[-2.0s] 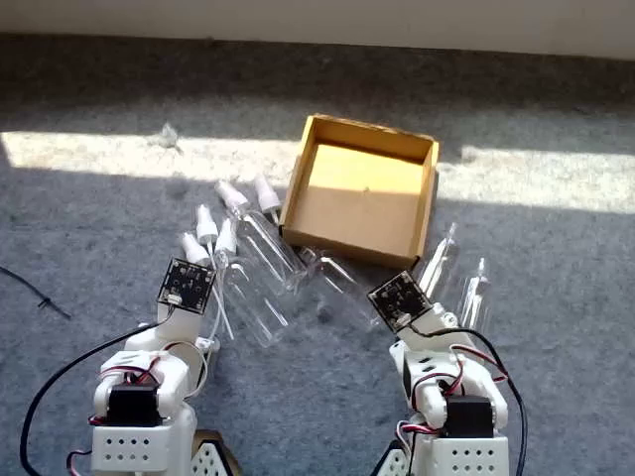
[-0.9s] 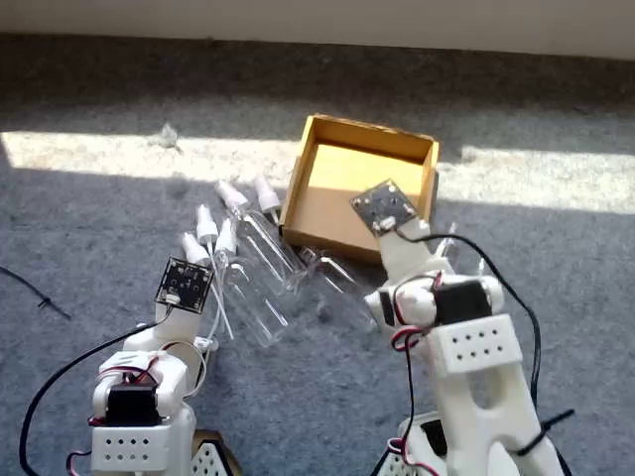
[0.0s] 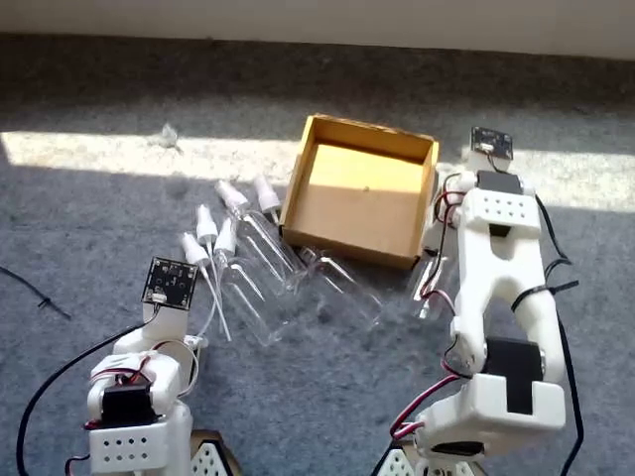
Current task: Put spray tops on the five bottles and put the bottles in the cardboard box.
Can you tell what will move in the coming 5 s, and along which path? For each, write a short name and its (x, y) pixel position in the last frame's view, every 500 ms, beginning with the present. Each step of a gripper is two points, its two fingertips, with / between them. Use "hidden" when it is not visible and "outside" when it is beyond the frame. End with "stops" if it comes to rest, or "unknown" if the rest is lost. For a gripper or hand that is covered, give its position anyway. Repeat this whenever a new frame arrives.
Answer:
clear plastic bottle: (431, 275) (437, 270) (440, 269) (469, 274) (469, 268) (472, 250) (485, 247) (486, 238) (455, 228) (400, 237) (392, 266)
clear plastic bottle: hidden hidden hidden (501, 311) (508, 315) (506, 318) (507, 319) (514, 321) (512, 323) (498, 325) (503, 324)
white spray top: (273, 210) (273, 210) (273, 210) (273, 210) (273, 210) (273, 210) (273, 210) (273, 210) (270, 209) (258, 202) (258, 202)
left gripper: (173, 340)/(185, 342) (173, 340)/(185, 342) (173, 340)/(185, 342) (173, 340)/(185, 342) (173, 340)/(185, 342) (173, 340)/(185, 342) (173, 340)/(185, 342) (173, 340)/(185, 342) (166, 337)/(178, 339) (133, 312)/(147, 317) (104, 262)/(129, 264)
right gripper: (430, 252)/(470, 257) (429, 242)/(474, 250) (430, 240)/(474, 249) (454, 247)/(499, 259) (450, 244)/(496, 254) (453, 234)/(497, 243) (467, 231)/(509, 241) (472, 212)/(514, 221) (450, 205)/(492, 212) (388, 229)/(430, 221) (377, 266)/(417, 252)

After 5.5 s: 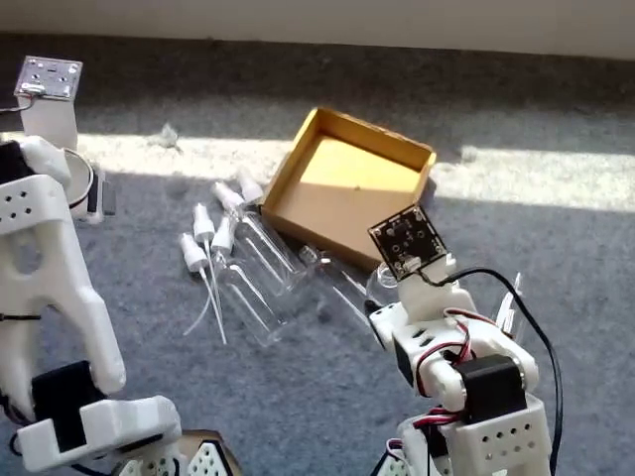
cardboard box: (348, 190) (348, 190) (347, 190) (345, 189) (326, 186) (329, 180) stops
clear plastic bottle: (384, 295) (413, 280) (433, 270) (433, 280) (433, 280) (433, 280) (433, 281) (427, 286) (417, 294) stops
white spray top: (202, 275) (202, 275) (202, 275) (202, 275) hidden hidden (193, 278) (193, 278) (192, 279) (190, 281) (188, 283)
white spray top: (207, 243) (207, 243) hidden (207, 243) (204, 248) (202, 250) (201, 250) (200, 249) (200, 247) (198, 250) (196, 251)
left gripper: (75, 211)/(110, 212) (158, 185)/(201, 194) (247, 159)/(289, 176) (243, 180)/(276, 194) (235, 194)/(262, 194) (247, 200)/(270, 194) (237, 162)/(283, 150) (182, 171)/(231, 163) (97, 210)/(137, 212) (134, 239)/(177, 240) (165, 260)/(206, 261)
right gripper: (367, 302)/(405, 283) (399, 281)/(439, 270) (420, 258)/(463, 256) (417, 271)/(459, 266) (417, 271)/(459, 266) (417, 271)/(459, 266) (416, 272)/(459, 267) (410, 278)/(452, 271) (400, 287)/(443, 277) stops

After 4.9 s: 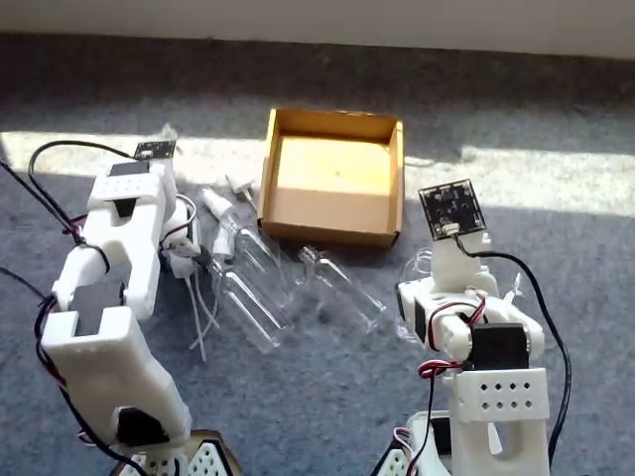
clear plastic bottle: (417, 294) (417, 294) (417, 294) (417, 294) (417, 294) (417, 294) (417, 294) (417, 294) (417, 294) (400, 288) (372, 278)
white spray top: (189, 283) (185, 285) (185, 284) (186, 286) (187, 288) (172, 289) (172, 289) (172, 289) (168, 289) (191, 249) (231, 182)
white spray top: (196, 252) (192, 249) (196, 244) (199, 242) (206, 242) (190, 243) stops
left gripper: (164, 262)/(208, 263) (170, 255)/(196, 255) (163, 244)/(199, 244) (142, 250)/(188, 250) (164, 258)/(207, 261) (162, 261)/(192, 265) (155, 263)/(192, 266) (148, 264)/(191, 267) (154, 262)/(181, 264) (179, 219)/(203, 221) (213, 150)/(248, 150)
right gripper: (400, 287)/(443, 277) (400, 287)/(443, 277) (400, 287)/(443, 277) (400, 287)/(443, 277) (400, 287)/(443, 277) (400, 287)/(443, 277) (400, 287)/(443, 277) (400, 287)/(443, 277) (400, 287)/(443, 277) (383, 282)/(425, 269) (354, 274)/(395, 257)

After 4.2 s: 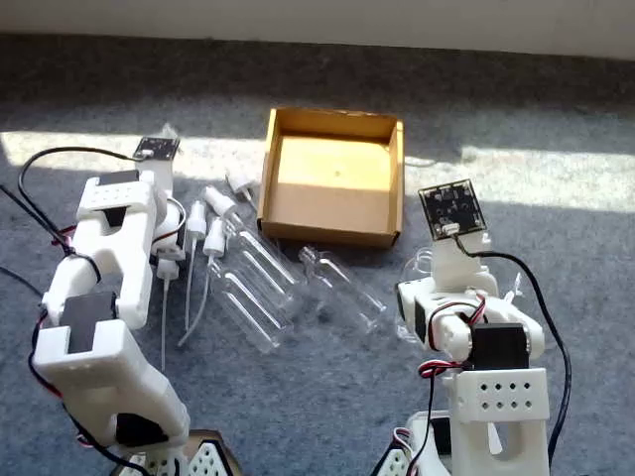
clear plastic bottle: (417, 294) (389, 284) (360, 274) (350, 273) (339, 260) (335, 273) (336, 278) (339, 278) (342, 276) (359, 261) (372, 196)
clear plastic bottle: (344, 291) (346, 293) (348, 296) (351, 302) stops
white spray top: (167, 289) (207, 222) (247, 156) (316, 129) (251, 127) (246, 144) (293, 158) (322, 196) (340, 226) (364, 225) (378, 162)
left gripper: (158, 261)/(177, 263) (192, 192)/(221, 193) (227, 123)/(266, 122) (297, 93)/(339, 98) (213, 89)/(268, 86) (209, 110)/(265, 106) (268, 124)/(310, 123) (304, 164)/(342, 167) (328, 187)/(360, 208) (244, 161)/(288, 173) (175, 197)/(224, 196)
right gripper: (400, 287)/(443, 277) (371, 279)/(413, 264) (343, 271)/(383, 252) (333, 270)/(373, 250) (320, 259)/(357, 234) (317, 276)/(352, 248) (317, 280)/(353, 254) (321, 279)/(358, 254) (325, 277)/(362, 252) (344, 261)/(382, 241) (352, 190)/(395, 176)

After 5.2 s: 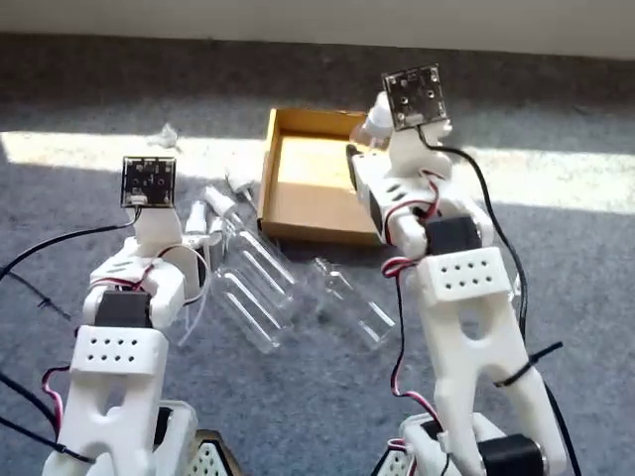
clear plastic bottle: (374, 159) (385, 134) (382, 138) (382, 138) (382, 139) (383, 143) stops
white spray top: (379, 126) (395, 91) (392, 96) (392, 96) (392, 97) (393, 101) (393, 103) (392, 104) (391, 104) hidden hidden
right gripper: (350, 149)/(396, 138) (370, 107)/(412, 102) (366, 113)/(408, 107) (366, 113)/(408, 107) (365, 115)/(408, 109) (366, 121)/(412, 114) (364, 124)/(414, 116) (362, 126)/(416, 117) (362, 118)/(418, 109) (366, 97)/(423, 89) (388, 87)/(445, 84)

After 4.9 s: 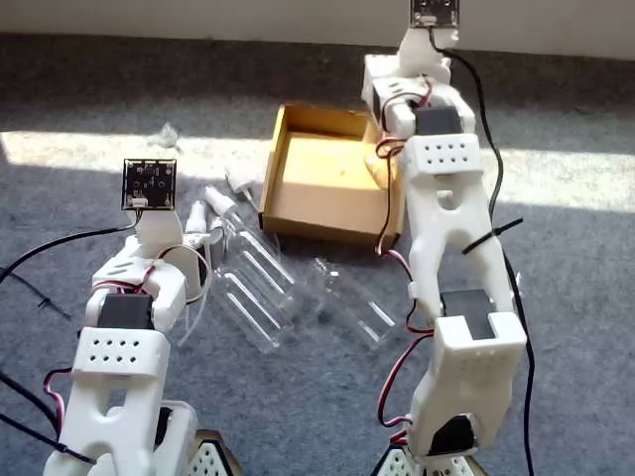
right gripper: (368, 79)/(427, 73) (467, 117)/(518, 125) (516, 200)/(561, 219) (485, 293)/(531, 310) (480, 297)/(526, 313) (486, 284)/(530, 301) (483, 284)/(527, 301) (486, 274)/(531, 291) (495, 257)/(539, 273) (504, 239)/(546, 256) (497, 250)/(541, 266)

